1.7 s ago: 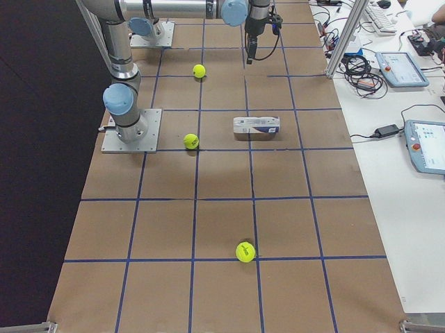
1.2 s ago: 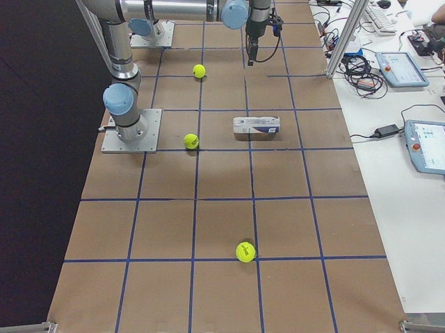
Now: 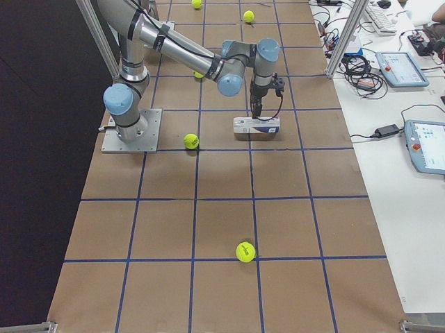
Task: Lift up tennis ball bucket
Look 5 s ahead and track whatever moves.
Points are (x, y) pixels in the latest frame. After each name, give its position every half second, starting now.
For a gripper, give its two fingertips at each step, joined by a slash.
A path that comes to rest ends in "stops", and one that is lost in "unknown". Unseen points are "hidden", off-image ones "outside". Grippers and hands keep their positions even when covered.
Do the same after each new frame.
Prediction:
clear tennis ball can: (257, 126) (257, 126) (257, 126) (260, 117) (267, 97) (269, 78) (270, 65) (270, 68) stops
robot's left gripper: outside outside outside outside outside outside outside outside (252, 3)/(254, 10) (262, 30)/(265, 34) (264, 47)/(268, 49)
robot's right gripper: (253, 104)/(254, 118) (257, 116)/(258, 130) (258, 119)/(259, 133) (260, 118)/(261, 128) (267, 89)/(273, 95) (268, 63)/(278, 65) (265, 61)/(275, 60) (262, 67)/(275, 65) (264, 66)/(280, 62) (278, 62)/(296, 60) (278, 62)/(296, 66)

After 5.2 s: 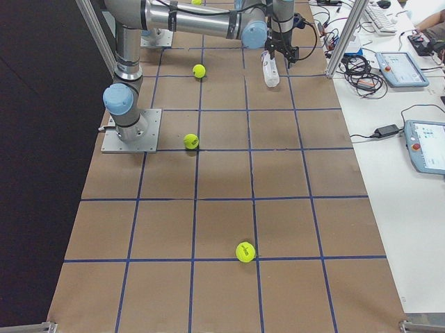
clear tennis ball can: (270, 69) (271, 71) (276, 63) (281, 56) (279, 47) (276, 40) (274, 41) (271, 42) stops
robot's left gripper: (265, 50)/(269, 52) (266, 55)/(269, 55) (272, 52)/(273, 52) (280, 36)/(280, 36) (280, 29)/(280, 29) (273, 23)/(273, 24) (270, 28)/(270, 28) (270, 28)/(268, 32) (272, 7)/(267, 19) outside outside
robot's right gripper: (273, 59)/(289, 67) (262, 52)/(270, 65) (259, 52)/(264, 64) (260, 52)/(263, 64) (260, 51)/(262, 64) (260, 52)/(262, 65) (260, 54)/(261, 67) (260, 56)/(261, 70) (259, 55)/(260, 69) (259, 54)/(260, 68) (260, 51)/(260, 65)

